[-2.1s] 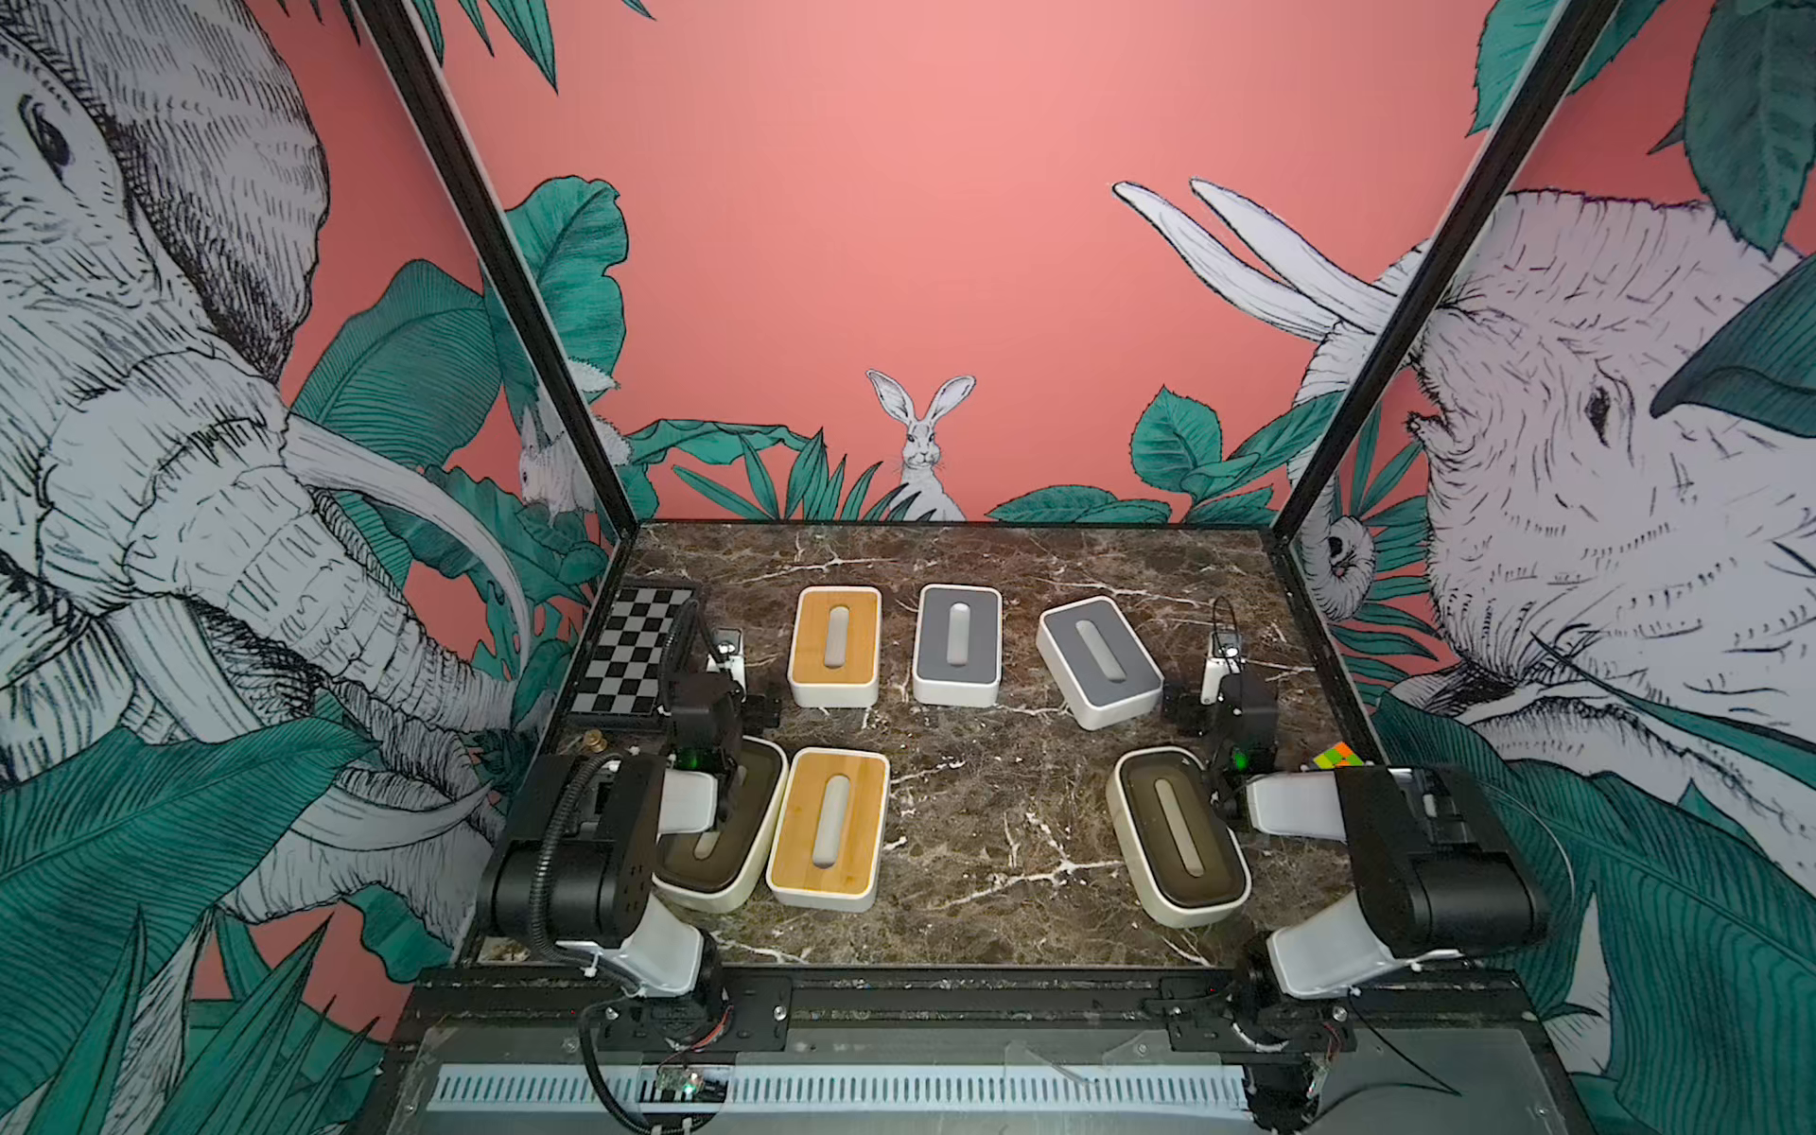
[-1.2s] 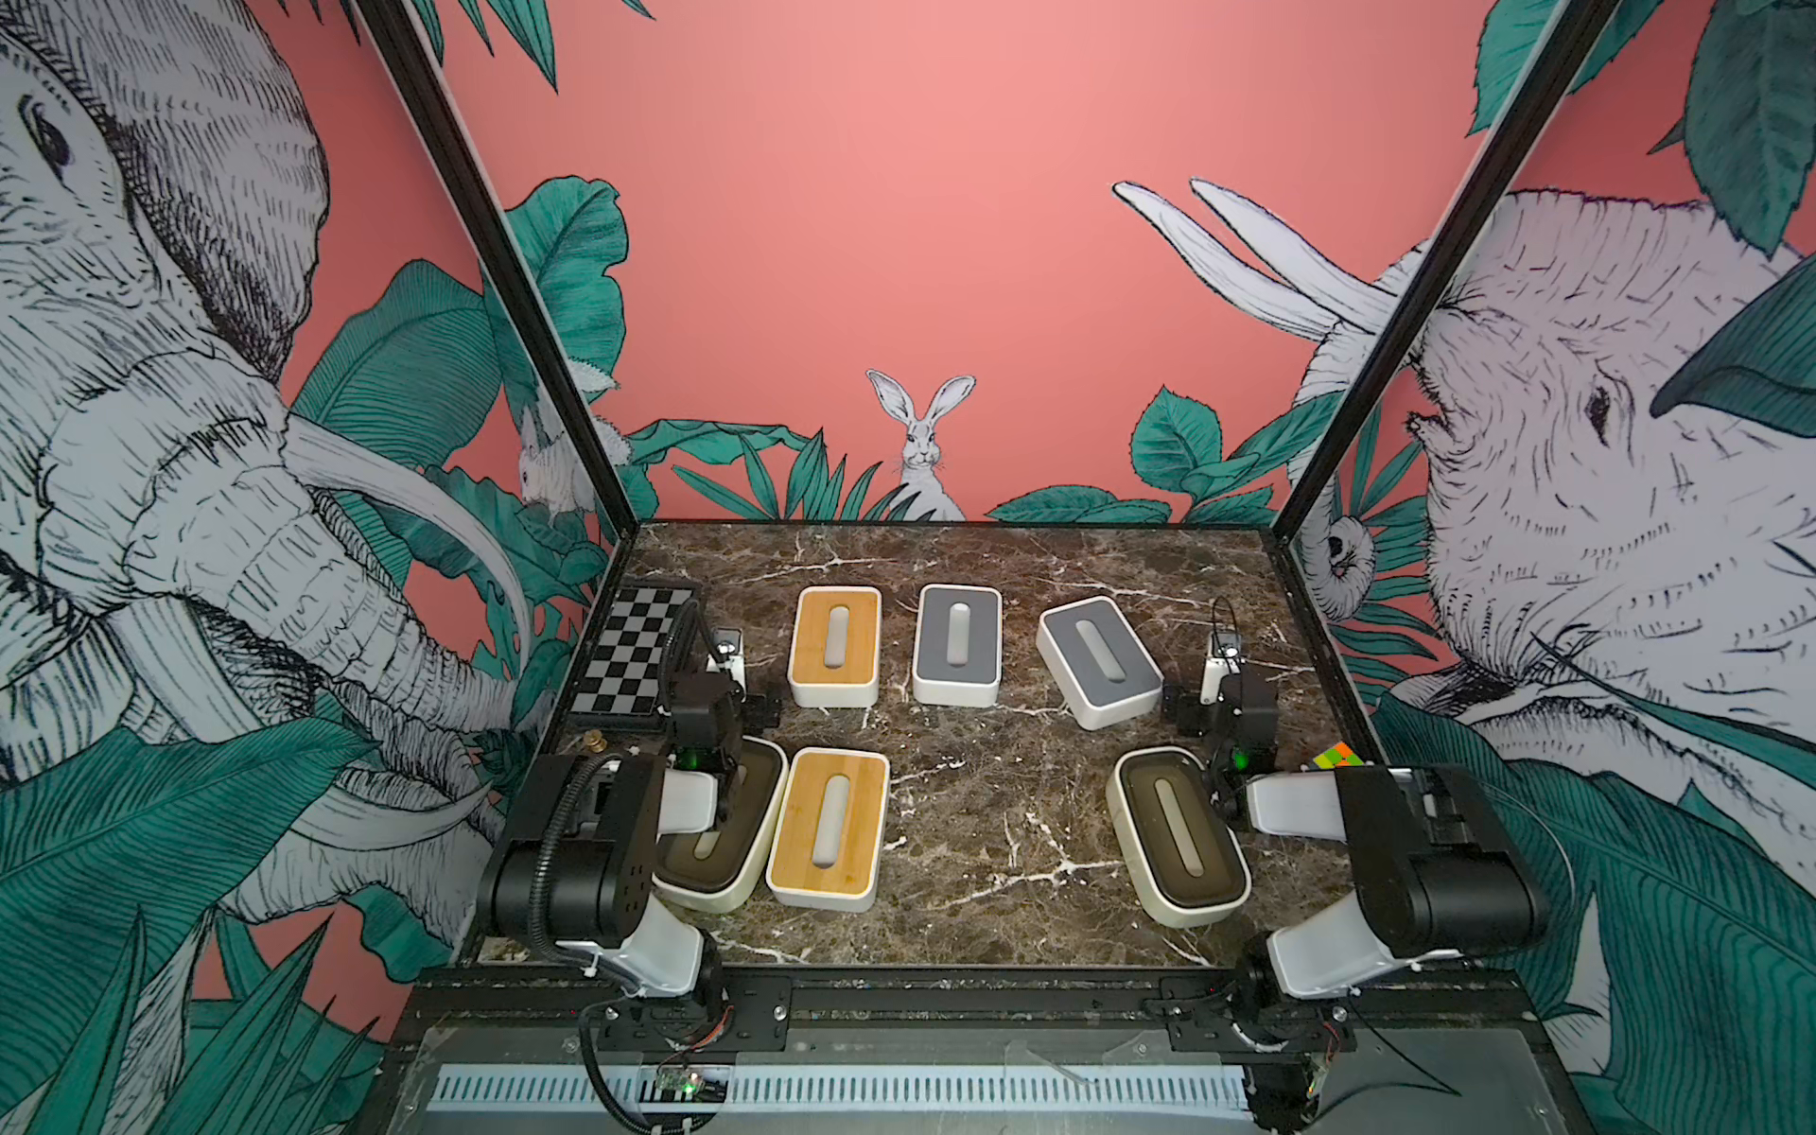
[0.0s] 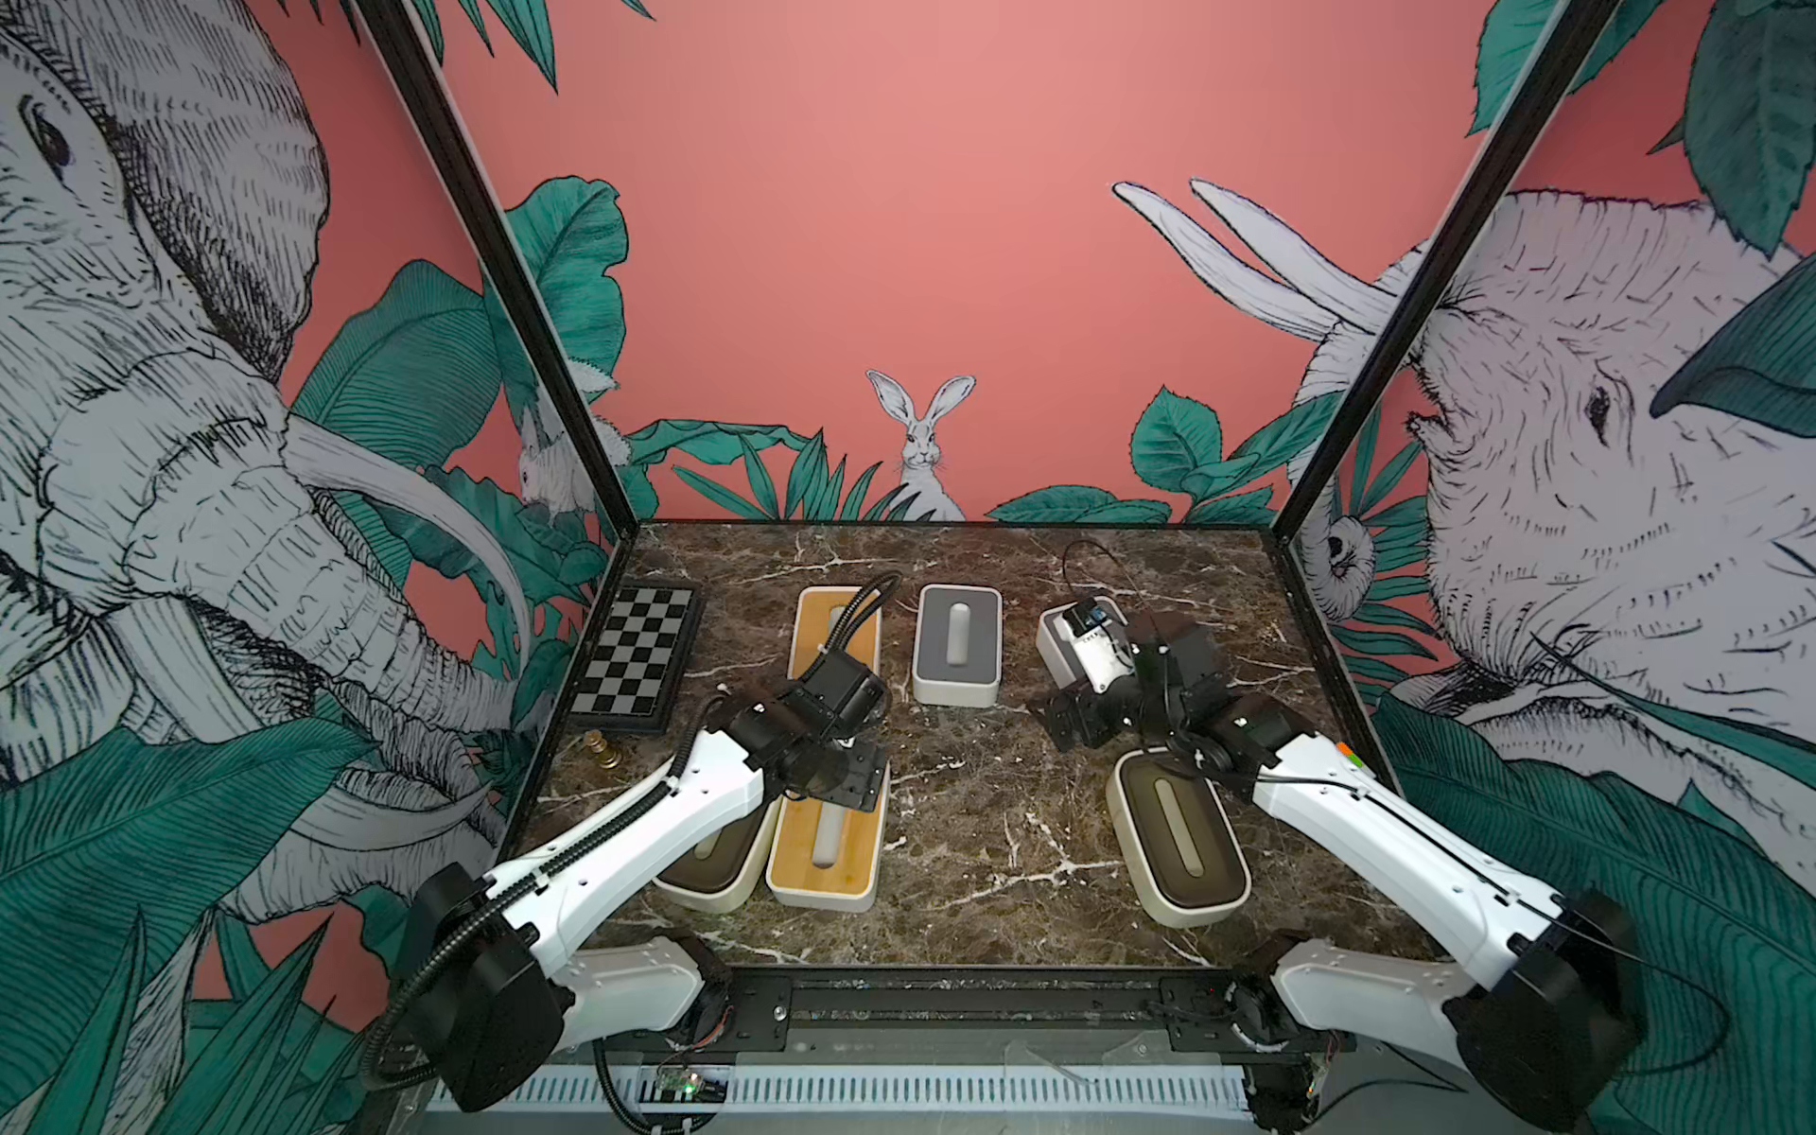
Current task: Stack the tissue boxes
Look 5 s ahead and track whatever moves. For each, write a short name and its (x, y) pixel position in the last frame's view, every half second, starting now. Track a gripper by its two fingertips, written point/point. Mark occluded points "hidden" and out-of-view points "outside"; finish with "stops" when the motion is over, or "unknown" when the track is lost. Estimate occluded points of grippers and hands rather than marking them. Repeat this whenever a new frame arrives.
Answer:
white tissue box with wooden lid: (828, 826) (828, 826) (828, 826) (828, 826) (828, 826) (828, 826) (829, 823) (864, 804) (905, 798) (942, 803) (968, 809)
robot's left gripper: (814, 770)/(872, 784) (829, 808)/(882, 814) (840, 812)/(888, 817) (845, 816)/(891, 820) (844, 820)/(885, 824) (848, 819)/(883, 823) (848, 815)/(883, 820) (890, 791)/(922, 805) (921, 778)/(941, 808) (957, 794)/(964, 831) (979, 826)/(982, 865)
robot's right gripper: (1026, 707)/(1080, 673) (993, 829)/(1030, 777) (997, 854)/(1030, 799) (996, 847)/(1029, 791) (996, 844)/(1030, 789) (997, 843)/(1031, 788) (996, 839)/(1031, 784) (1025, 825)/(1069, 776) (1063, 827)/(1115, 792) (1078, 832)/(1131, 804) (1081, 836)/(1135, 810)

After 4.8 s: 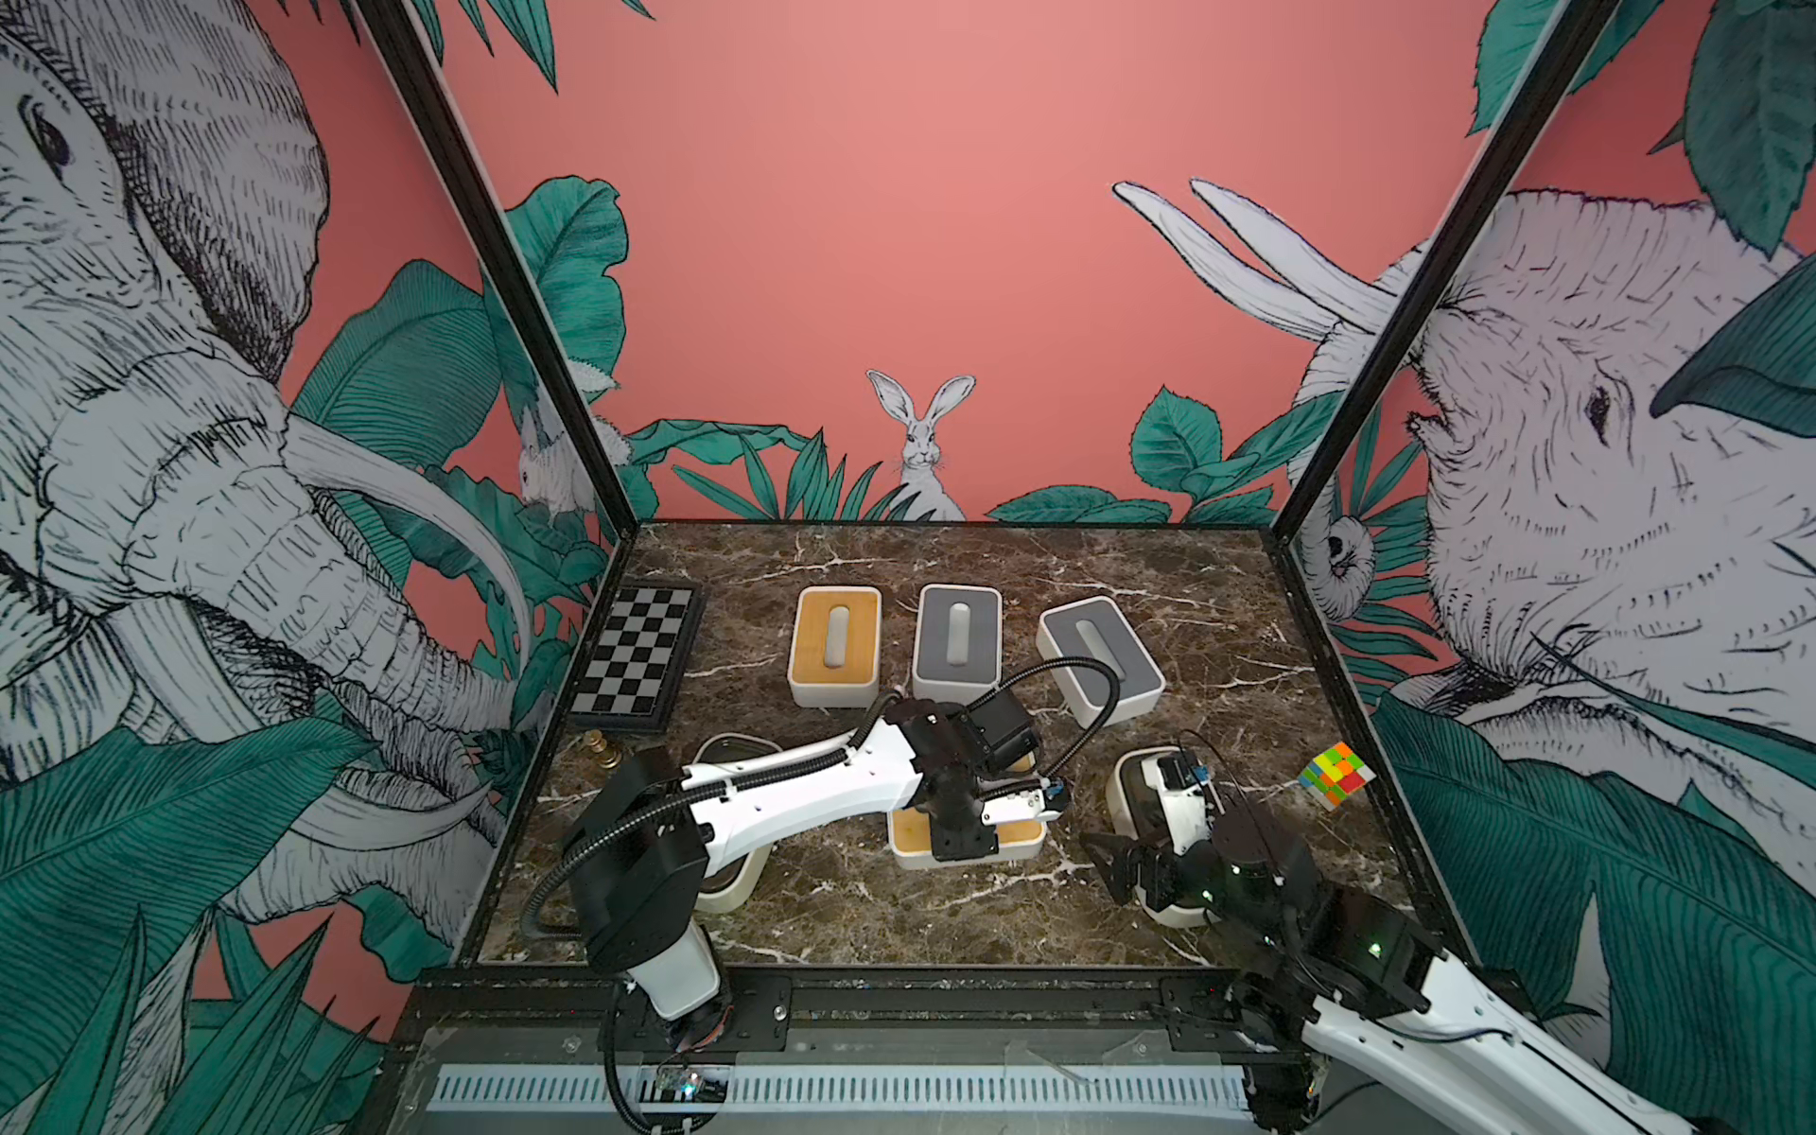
robot's left gripper: (974, 817)/(978, 855) (982, 828)/(985, 867) (981, 833)/(984, 871) (978, 841)/(979, 880) (976, 846)/(978, 883) (976, 834)/(980, 888) (983, 804)/(991, 860) (890, 742)/(928, 768) (874, 817)/(914, 819) (896, 816)/(933, 816) (899, 815)/(936, 815)
robot's right gripper: (1082, 836)/(1135, 810) (1081, 840)/(1135, 814) (1077, 849)/(1128, 821) (1071, 864)/(1118, 835) (1070, 866)/(1117, 836) (1069, 868)/(1117, 837) (1063, 862)/(1112, 833) (1045, 828)/(1101, 815) (1027, 828)/(1081, 821) stops

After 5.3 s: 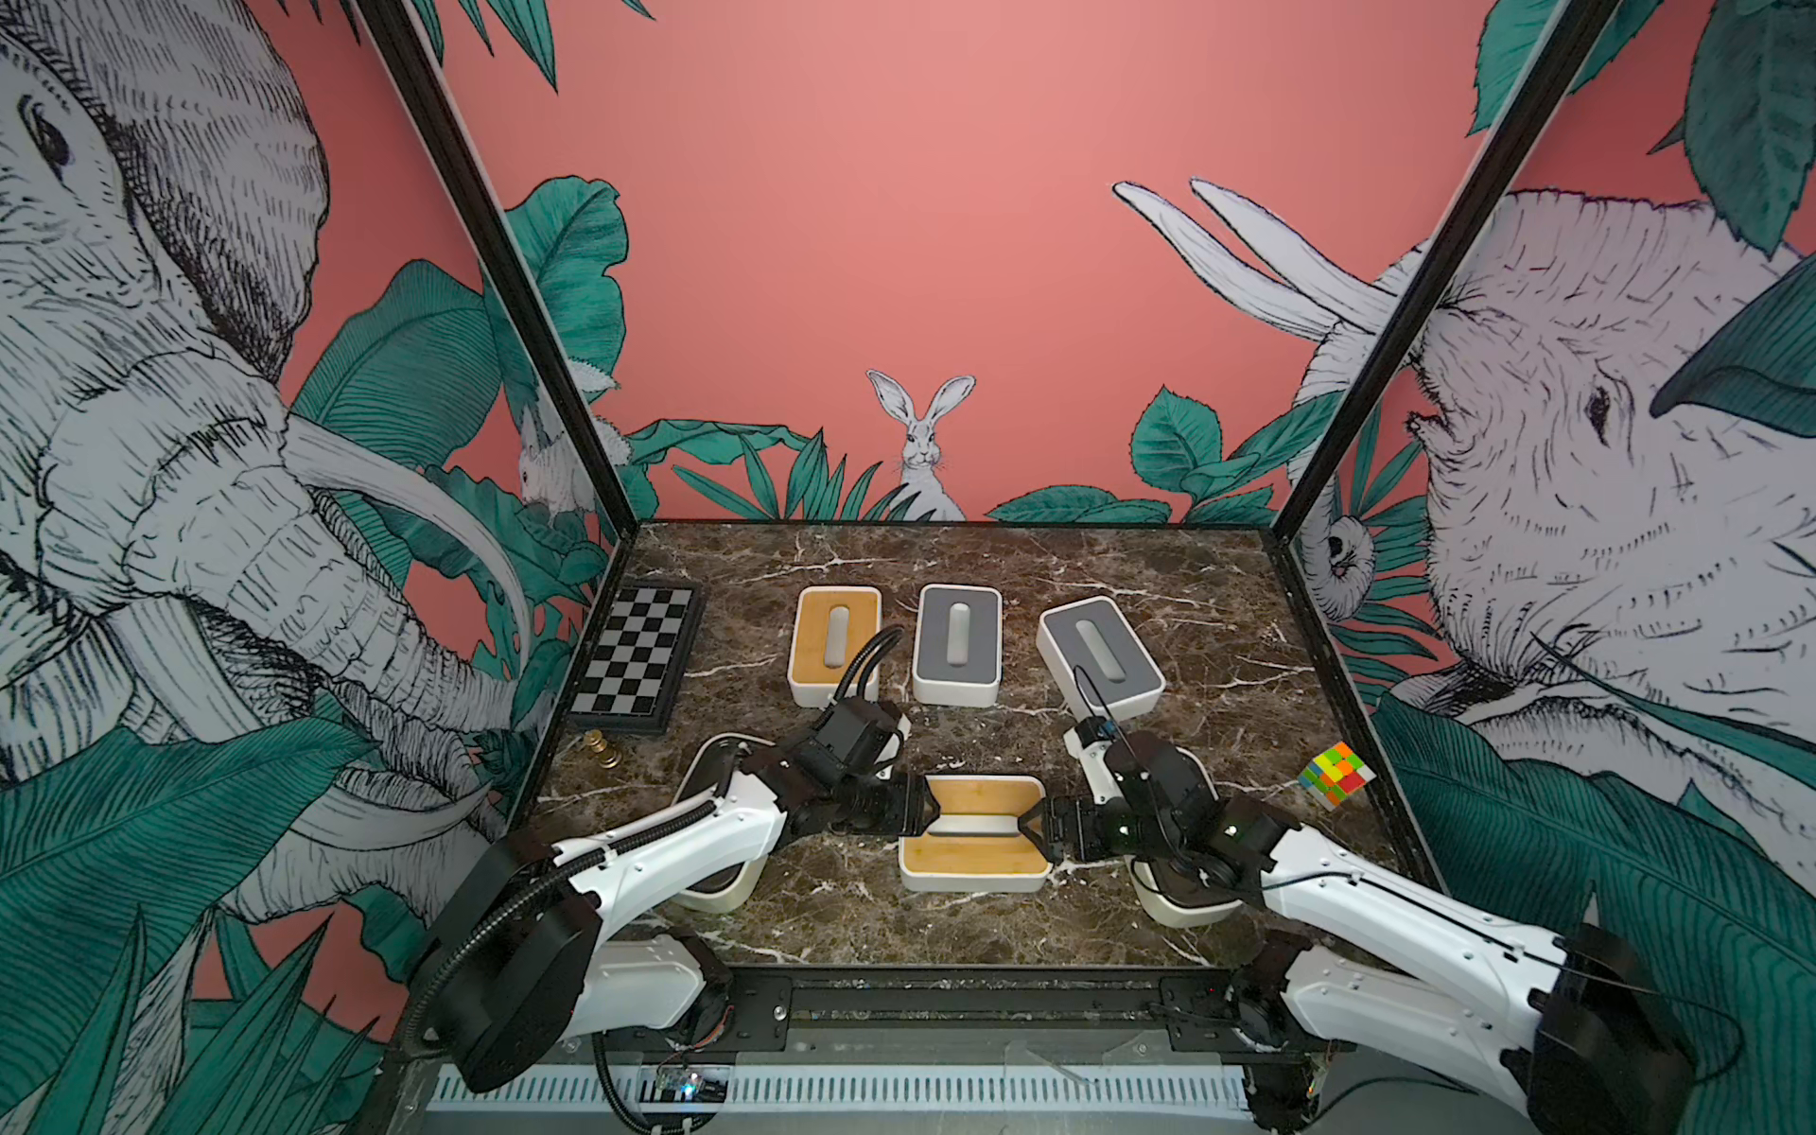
robot's left gripper: (900, 813)/(938, 812) (862, 718)/(907, 723) (826, 638)/(873, 642) (810, 596)/(866, 603) (827, 624)/(873, 623) (849, 637)/(893, 635) (846, 638)/(890, 637) (846, 636)/(888, 636) (850, 638)/(887, 638) (852, 639)/(882, 640) (842, 639)/(872, 647)
robot's right gripper: (1022, 823)/(1075, 817) (1023, 755)/(1079, 747) (1005, 687)/(1062, 677) (991, 658)/(1046, 644) (989, 679)/(1041, 666) (984, 682)/(1035, 669) (974, 685)/(1024, 673) (984, 688)/(1034, 676) (985, 689)/(1036, 677) (986, 687)/(1037, 675) (998, 703)/(1049, 693)

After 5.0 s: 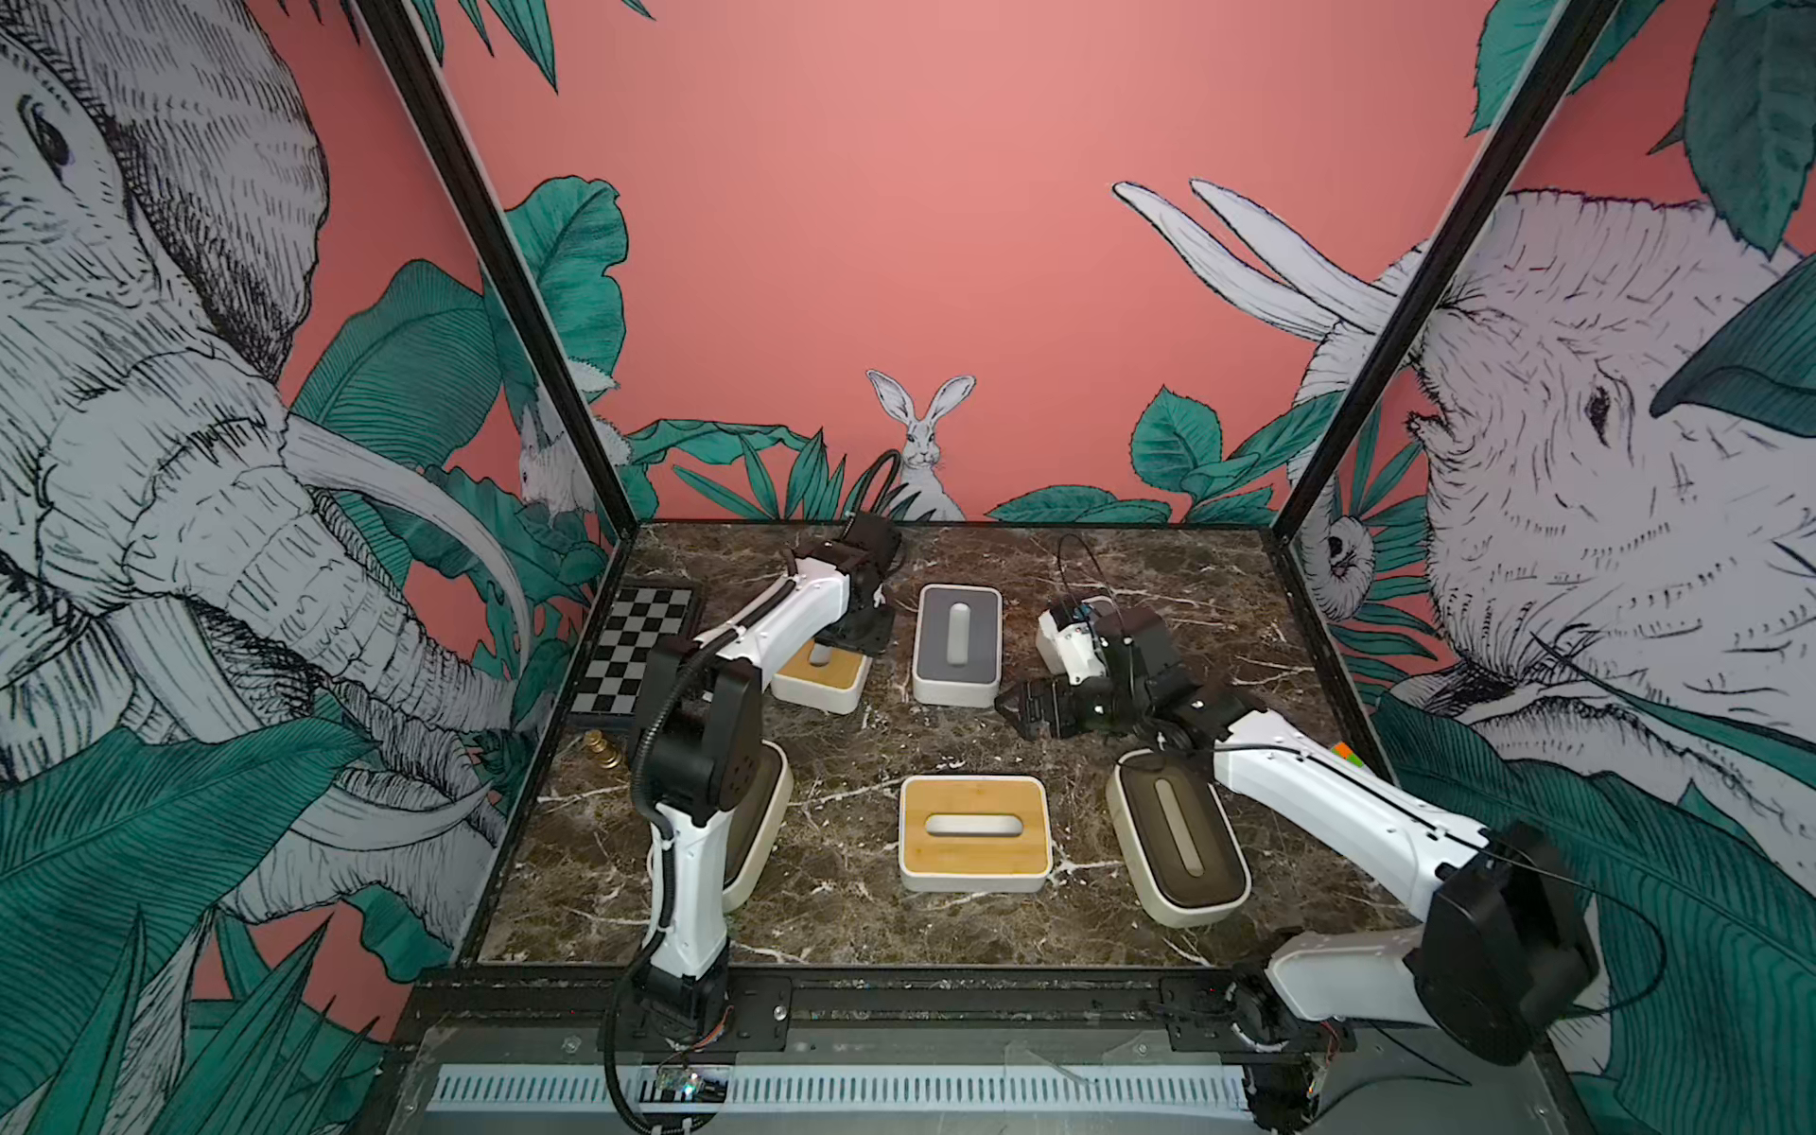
white tissue box with wooden lid: (831, 650) (848, 664) (883, 689) (918, 712) (944, 739) (965, 766) (974, 786) (982, 806) stops
robot's left gripper: (842, 639)/(872, 647) (857, 657)/(883, 676) (888, 684)/(906, 711) (923, 706)/(934, 740) (957, 746)/(963, 784) (970, 777)/(974, 816) (985, 801)/(987, 841) (988, 818)/(989, 859) stops
robot's right gripper: (998, 703)/(1049, 693) (1021, 721)/(1072, 711) (1050, 741)/(1103, 735) (1065, 769)/(1117, 767) (1068, 800)/(1116, 796) (1072, 822)/(1115, 815) (1080, 850)/(1120, 840) stops

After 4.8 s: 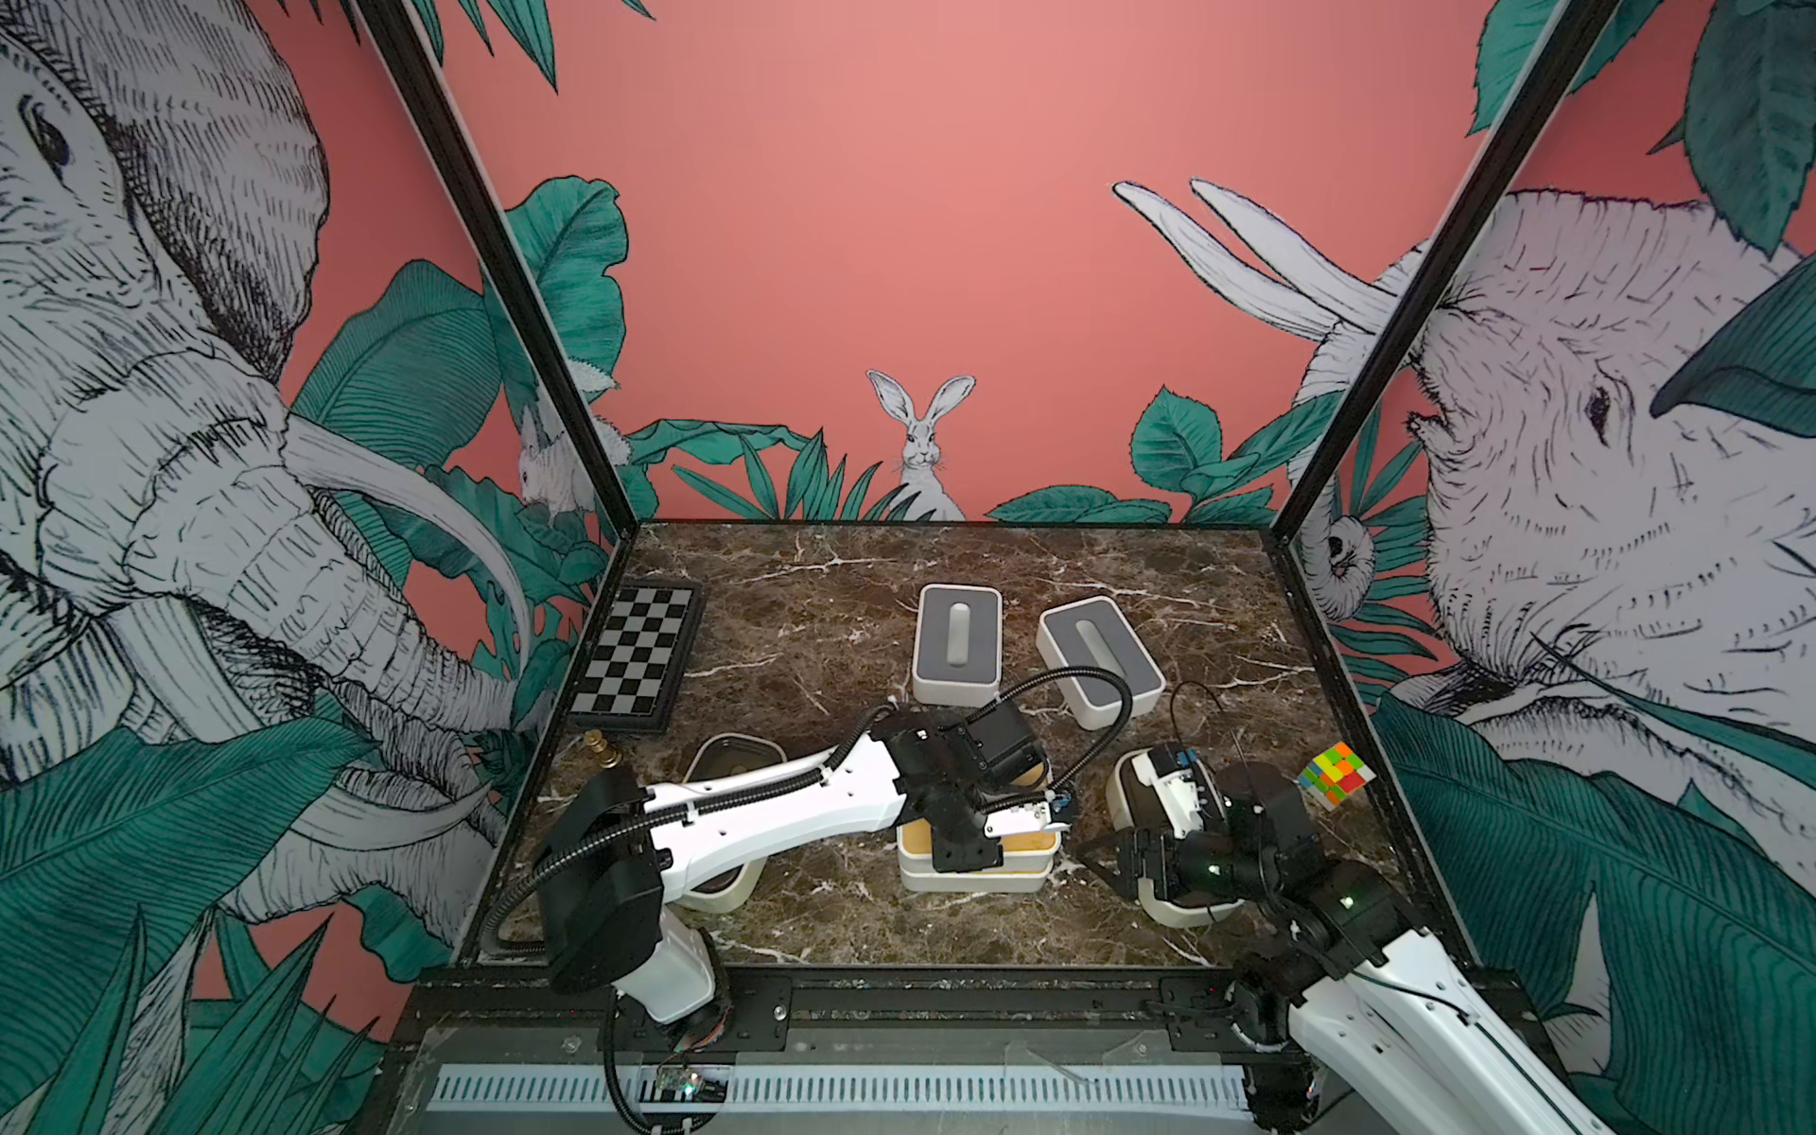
robot's left gripper: (982, 822)/(985, 862) (982, 826)/(986, 866) (984, 827)/(987, 868) (983, 829)/(985, 869) (985, 827)/(986, 867) (983, 827)/(986, 868) (983, 827)/(985, 868) (986, 821)/(989, 869) (987, 794)/(993, 847) (893, 751)/(925, 773) (884, 797)/(917, 802)
robot's right gripper: (1079, 852)/(1120, 843) (1078, 852)/(1119, 843) (1078, 853)/(1118, 844) (1078, 853)/(1118, 844) (1077, 853)/(1118, 845) (1077, 854)/(1118, 846) (1077, 854)/(1117, 846) (1077, 854)/(1117, 846) (1075, 853)/(1116, 846) (1057, 789)/(1095, 789) (1051, 803)/(1079, 803)

